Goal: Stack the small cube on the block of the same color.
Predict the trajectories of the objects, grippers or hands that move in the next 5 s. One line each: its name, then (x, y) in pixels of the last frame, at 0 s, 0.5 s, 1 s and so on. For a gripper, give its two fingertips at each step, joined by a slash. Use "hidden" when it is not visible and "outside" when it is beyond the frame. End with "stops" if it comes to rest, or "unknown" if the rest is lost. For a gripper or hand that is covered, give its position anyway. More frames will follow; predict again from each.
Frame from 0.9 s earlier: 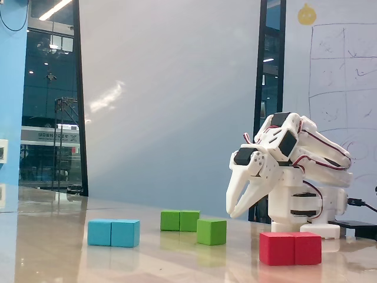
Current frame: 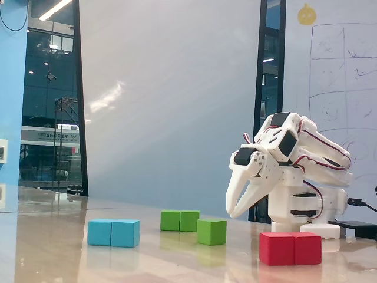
small green cube: (211, 232) (211, 232) (211, 232) (211, 232) (211, 232) (211, 232) (211, 232) (211, 232) (216, 231) (200, 219) (179, 205)
gripper: (231, 218)/(231, 218) (231, 218)/(231, 218) (231, 218)/(231, 218) (231, 208)/(231, 208) (220, 186)/(220, 186) (222, 211)/(216, 210) (225, 216)/(199, 217) (232, 226)/(206, 232) (232, 227)/(209, 232) (232, 227)/(217, 231) (207, 214)/(191, 214)

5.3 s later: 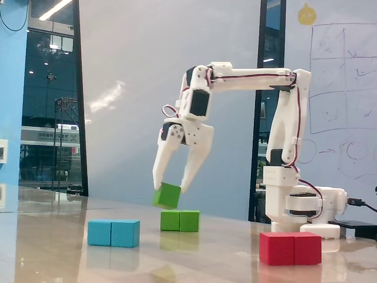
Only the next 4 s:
small green cube: (167, 196) (169, 193) (176, 198) (182, 202) stops
gripper: (178, 194)/(161, 191) (182, 181)/(165, 179) (186, 188)/(170, 188) (191, 199)/(175, 201) (189, 199)/(162, 202) (190, 201)/(160, 205) (189, 206)/(162, 200) (220, 223)/(198, 210) (230, 222)/(208, 204)

